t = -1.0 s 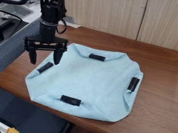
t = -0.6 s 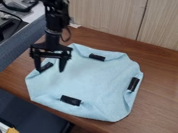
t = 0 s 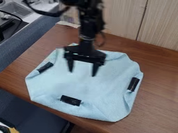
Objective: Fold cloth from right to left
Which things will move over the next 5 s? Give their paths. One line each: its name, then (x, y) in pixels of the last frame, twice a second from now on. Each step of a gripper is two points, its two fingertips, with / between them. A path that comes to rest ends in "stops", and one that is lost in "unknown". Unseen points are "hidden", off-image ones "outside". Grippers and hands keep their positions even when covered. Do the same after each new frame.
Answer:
light blue cloth with black tape: (85, 82) (85, 82) (85, 82) (84, 82) (84, 82) (82, 81) (76, 77) (70, 75) (68, 74) (68, 75) (68, 76)
black robot gripper: (71, 72)/(93, 76) (99, 79)/(122, 86) (117, 95)/(141, 105) (121, 101)/(140, 109) (123, 100)/(134, 104) (119, 96)/(125, 97) (93, 76)/(98, 76) (67, 69)/(71, 69) (52, 81)/(57, 81) (50, 76)/(61, 76) (47, 70)/(65, 71)

